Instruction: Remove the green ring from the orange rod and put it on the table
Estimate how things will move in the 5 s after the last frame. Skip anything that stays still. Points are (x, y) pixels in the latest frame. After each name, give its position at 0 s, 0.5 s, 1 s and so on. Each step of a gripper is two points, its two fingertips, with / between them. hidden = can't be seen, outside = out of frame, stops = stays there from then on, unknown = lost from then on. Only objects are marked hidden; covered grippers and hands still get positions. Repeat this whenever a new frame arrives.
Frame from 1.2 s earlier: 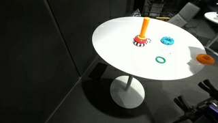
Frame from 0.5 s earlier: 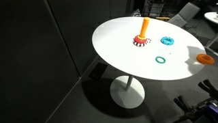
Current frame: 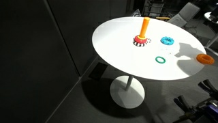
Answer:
gripper: (213, 23)/(205, 25) (193, 25)/(184, 28) (177, 25)/(169, 26) (172, 24)/(165, 26) (172, 24)/(165, 26) (165, 29)/(158, 30) (155, 31)/(148, 33) (150, 32)/(144, 36) (147, 33)/(141, 37) stops

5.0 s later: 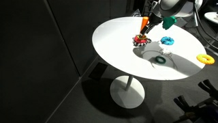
light green ridged ring: (141, 37) (141, 37) (141, 36) (140, 34) (140, 27) (141, 18) (143, 12) (149, 16) (150, 36) (156, 46) (156, 48)
orange rod with striped base and red ring: (142, 33) (142, 33) (141, 33) (141, 33) (139, 32) stops
gripper: (146, 34)/(140, 37) (146, 34)/(140, 38) (145, 36)/(140, 38) (144, 33)/(139, 36) (143, 27)/(139, 29) (145, 18)/(140, 21) (147, 12)/(142, 14) (153, 16)/(148, 18) (160, 22)/(155, 24) (163, 23)/(157, 25) (166, 24)/(161, 25)

